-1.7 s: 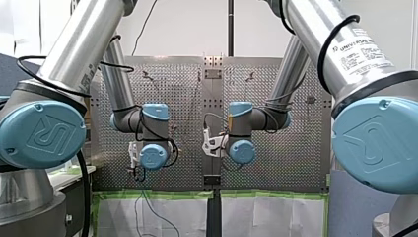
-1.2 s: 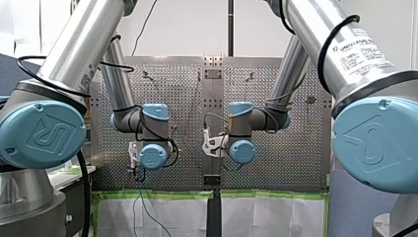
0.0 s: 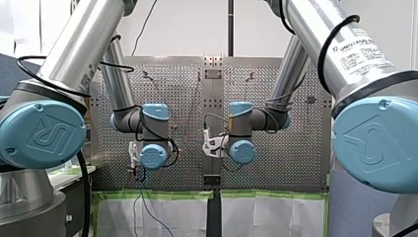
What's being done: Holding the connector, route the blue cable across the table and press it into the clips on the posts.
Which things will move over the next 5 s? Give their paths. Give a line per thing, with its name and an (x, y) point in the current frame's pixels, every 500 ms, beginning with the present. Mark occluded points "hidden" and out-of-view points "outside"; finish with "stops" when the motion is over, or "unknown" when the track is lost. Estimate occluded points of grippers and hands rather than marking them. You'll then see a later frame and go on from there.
blue cable: (144, 194) (144, 194) (139, 194) (142, 194) (140, 185) (136, 170) (134, 161) (132, 158) (130, 156) stops
robot's left gripper: (170, 143) (169, 143) (167, 138) (167, 138) (161, 117) (146, 101) (143, 81) (141, 78) (137, 69) (136, 70) (135, 75)
robot's right gripper: (223, 142) (221, 143) (217, 162) (215, 158) (204, 124) (195, 102) (188, 96) (183, 94) (179, 88) (174, 82) (173, 81)

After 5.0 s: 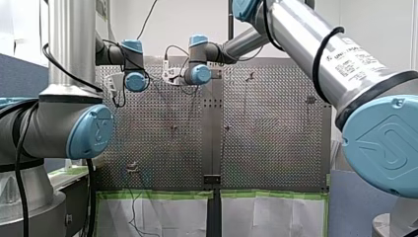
robot's left gripper: (135, 75) (134, 76) (133, 75) (132, 78) (131, 84) (133, 89) (131, 87) (136, 76) (147, 76) (152, 71) (154, 73)
robot's right gripper: (173, 81) (174, 82) (177, 80) (178, 79) (181, 79) stops

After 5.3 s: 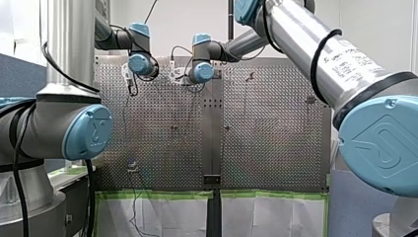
blue cable: (132, 155) (132, 156) (131, 157) (136, 163) (140, 169) (145, 174) (149, 178) (151, 178) (153, 179) (153, 177) (151, 174)
robot's left gripper: (156, 69) (156, 73) (154, 76) (152, 89) (155, 104) (156, 114) (157, 127) (159, 128) (160, 129) (161, 125) (162, 126)
robot's right gripper: (183, 81) (183, 81) (183, 81) (183, 88) (185, 102) (187, 113) (187, 118) (188, 125) (192, 128) (195, 126) (200, 124)

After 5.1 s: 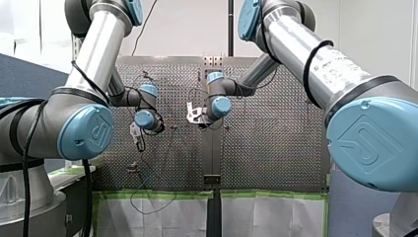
blue cable: (151, 173) (150, 173) (150, 169) (149, 164) (149, 160) (149, 158) stops
robot's left gripper: (162, 126) (161, 130) (159, 126) (162, 122) (175, 119) (179, 118) (187, 119) (187, 123) stops
robot's right gripper: (201, 124) (201, 124) (204, 124) (206, 124) (207, 124) (209, 124) stops

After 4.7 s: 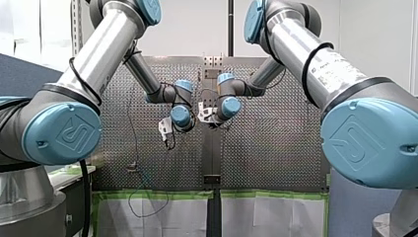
blue cable: (150, 155) (150, 155) (150, 150) (154, 139) (157, 127) (159, 123) stops
robot's left gripper: (188, 124) (188, 125) (185, 120) (188, 102) (187, 81) (191, 78) (189, 75) (185, 80) stops
robot's right gripper: (211, 124) (211, 123) (212, 105) (215, 93) (219, 69) (219, 74) (220, 73) (224, 75) (231, 75) stops

